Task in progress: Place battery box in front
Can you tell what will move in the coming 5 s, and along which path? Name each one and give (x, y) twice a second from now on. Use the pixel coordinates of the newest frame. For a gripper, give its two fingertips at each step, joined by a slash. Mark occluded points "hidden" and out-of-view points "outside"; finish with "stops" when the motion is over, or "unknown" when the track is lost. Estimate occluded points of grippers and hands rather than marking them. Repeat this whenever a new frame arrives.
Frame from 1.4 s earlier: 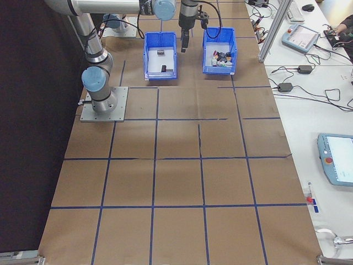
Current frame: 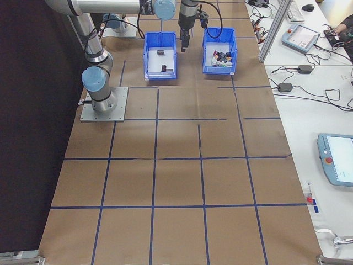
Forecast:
blue bin with colorful buttons: (220, 51) (220, 51) (220, 51) (220, 51) (220, 51) (220, 51) (220, 51) (220, 51) (222, 50) (223, 50) (231, 56)
robot's left gripper: outside outside (151, 3)/(161, 7) (135, 15)/(148, 18) (134, 22)/(147, 24) (135, 34)/(149, 36) (139, 40)/(152, 41) (143, 42)/(156, 43) (145, 45)/(157, 45) (146, 47)/(154, 48) (150, 49)/(150, 49)
robot's right gripper: (182, 40)/(183, 52) (188, 41)/(191, 52) (204, 38)/(214, 48) (207, 31)/(221, 37) (203, 28)/(217, 31) (200, 30)/(214, 32) (196, 39)/(209, 40) (202, 44)/(205, 44) (206, 44)/(206, 44) (210, 42)/(210, 42) (216, 42)/(216, 42)

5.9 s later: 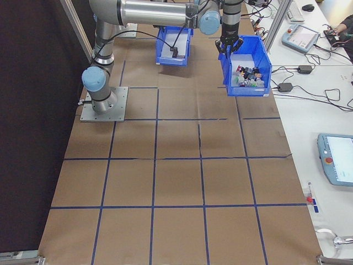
blue bin with dark batteries: (174, 44) (190, 39) (205, 34) (215, 39) (222, 46) (222, 50) (220, 53) stops
blue bin with colorful buttons: (245, 66) (234, 79) (223, 92) (215, 97) (207, 99) (203, 99) (200, 99) (198, 98) (196, 97) (192, 93) (186, 86)
robot's left gripper: (164, 32)/(164, 32) (176, 22)/(176, 22) (193, 24)/(193, 24) (205, 34)/(205, 34) (207, 41)/(208, 41) (200, 43)/(213, 41) (199, 42)/(211, 40) (194, 29)/(207, 28) (182, 6)/(194, 10) outside/(180, 1) outside
robot's right gripper: (227, 58)/(227, 58) (226, 76)/(226, 76) (207, 86)/(207, 86) (195, 89)/(195, 89) (188, 90)/(188, 90) (185, 90)/(185, 90) (182, 89)/(182, 89) (182, 89)/(182, 89) (180, 88)/(180, 88) (177, 87)/(177, 87) (167, 84)/(167, 84)

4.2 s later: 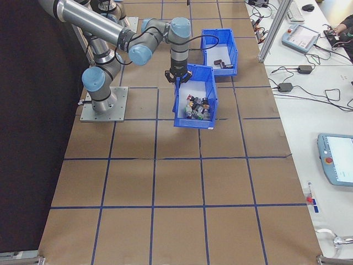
blue bin with colorful buttons: (196, 97) (189, 90) (183, 84) (177, 77) (174, 71) (171, 65) (169, 61) stops
robot's left gripper: (177, 0)/(188, 5) outside outside outside outside stops
robot's right gripper: (178, 87)/(178, 87) (175, 86)/(175, 86) (166, 81)/(166, 81) (161, 68)/(161, 68) (155, 62)/(155, 62) (156, 56)/(156, 56) (155, 53)/(155, 53) (156, 53)/(156, 53) (149, 52)/(162, 52) (153, 48)/(166, 46) (163, 45)/(176, 47)

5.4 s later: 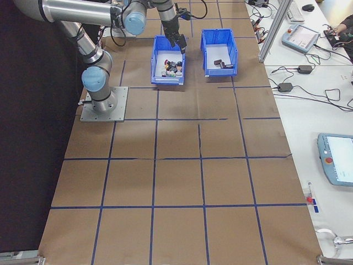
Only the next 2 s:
robot's right gripper: (174, 47)/(183, 54) (183, 45)/(184, 56) (188, 43)/(186, 53) stops

